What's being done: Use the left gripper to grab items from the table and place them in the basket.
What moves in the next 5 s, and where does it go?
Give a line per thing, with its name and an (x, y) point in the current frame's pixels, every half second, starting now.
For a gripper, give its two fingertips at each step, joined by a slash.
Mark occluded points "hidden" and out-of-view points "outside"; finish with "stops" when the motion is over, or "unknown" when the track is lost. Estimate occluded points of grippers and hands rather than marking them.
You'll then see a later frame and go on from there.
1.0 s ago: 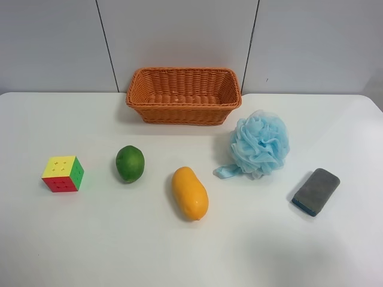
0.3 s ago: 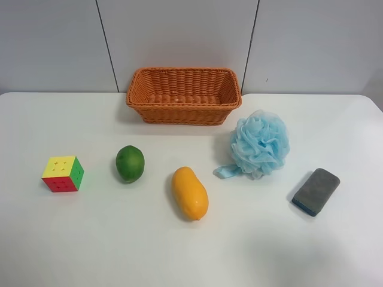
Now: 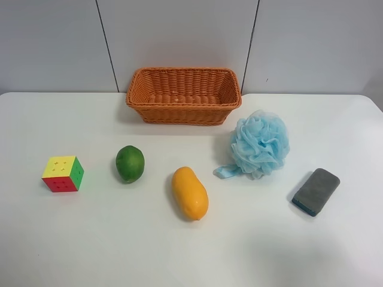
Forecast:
green lime: (130, 164) (130, 164) (130, 164) (130, 164) (130, 164) (131, 164) (137, 154) (151, 131) (165, 108) (176, 93) (179, 93)
black robot gripper: outside outside (0, 104)/(60, 106) (80, 147)/(132, 149) (106, 164)/(150, 166) (114, 166)/(150, 166) (123, 156)/(153, 156) (138, 132)/(166, 133) (153, 108)/(179, 110) (147, 88)/(175, 93) (103, 74)/(143, 85)

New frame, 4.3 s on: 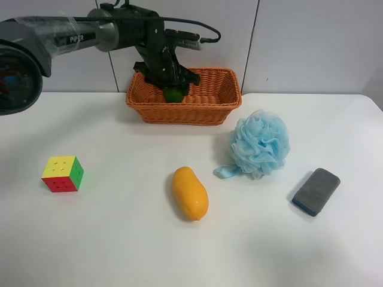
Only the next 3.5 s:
green lime: (174, 93) (178, 93) (182, 93) (185, 93) stops
black robot gripper: (163, 93)/(187, 96) (119, 79)/(155, 88) (76, 65)/(123, 79) (41, 53)/(98, 73) outside outside outside outside

